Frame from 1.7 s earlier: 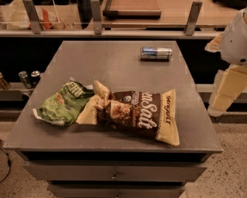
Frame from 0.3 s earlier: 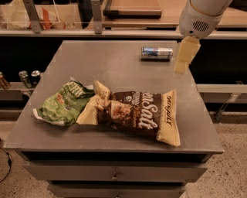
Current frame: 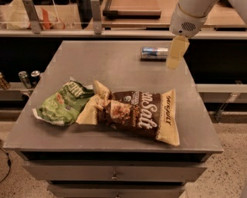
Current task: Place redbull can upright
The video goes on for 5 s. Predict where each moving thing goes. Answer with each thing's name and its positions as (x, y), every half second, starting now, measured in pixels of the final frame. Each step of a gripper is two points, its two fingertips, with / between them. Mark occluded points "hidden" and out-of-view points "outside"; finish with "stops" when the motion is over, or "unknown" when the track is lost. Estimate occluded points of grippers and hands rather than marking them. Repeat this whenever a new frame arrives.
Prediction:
robot gripper with yellow fingers: (171, 69)/(171, 30) (168, 68)/(168, 30) (165, 67)/(163, 29) (161, 66)/(159, 29) (157, 65)/(154, 29) (153, 66)/(153, 33) (152, 66)/(152, 35) (151, 66)/(151, 37) (151, 67)/(150, 38) (150, 68)/(150, 39) (150, 67)/(149, 40)

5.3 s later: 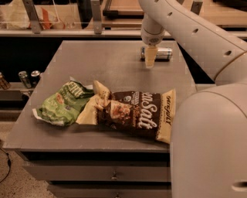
silver and blue Red Bull can: (156, 54) (157, 54) (158, 54) (159, 52) (161, 48) (159, 39) (153, 35) (146, 30) (142, 24) (138, 25) (134, 26)
robot gripper with yellow fingers: (149, 67)/(149, 41) (149, 62)/(149, 46) (150, 59)/(150, 49) (151, 58)/(151, 47) (152, 53)/(151, 41) (152, 44)/(150, 31) (148, 37)/(146, 24) (143, 29)/(141, 16) (140, 20)/(139, 8) (137, 20)/(136, 8) (134, 20)/(134, 9)

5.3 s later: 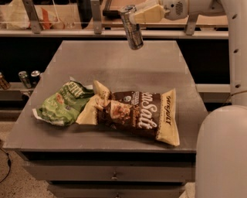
silver and blue Red Bull can: (132, 27) (132, 30) (130, 36) (131, 41) hidden hidden hidden hidden hidden hidden hidden
robot gripper with yellow fingers: (131, 19)/(132, 9) (131, 23)/(132, 13) (129, 28)/(130, 19) (129, 33)/(130, 25) (129, 33)/(131, 27) (130, 32)/(132, 28) (132, 32)/(133, 28) (130, 32)/(132, 29) (127, 35)/(131, 27) (125, 39)/(132, 25) (127, 45)/(135, 23)

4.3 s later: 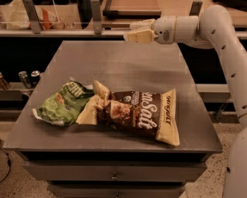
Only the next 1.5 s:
robot gripper with yellow fingers: (124, 37)/(130, 26) (126, 43)/(134, 24) (128, 49)/(137, 22) (129, 53)/(139, 20)

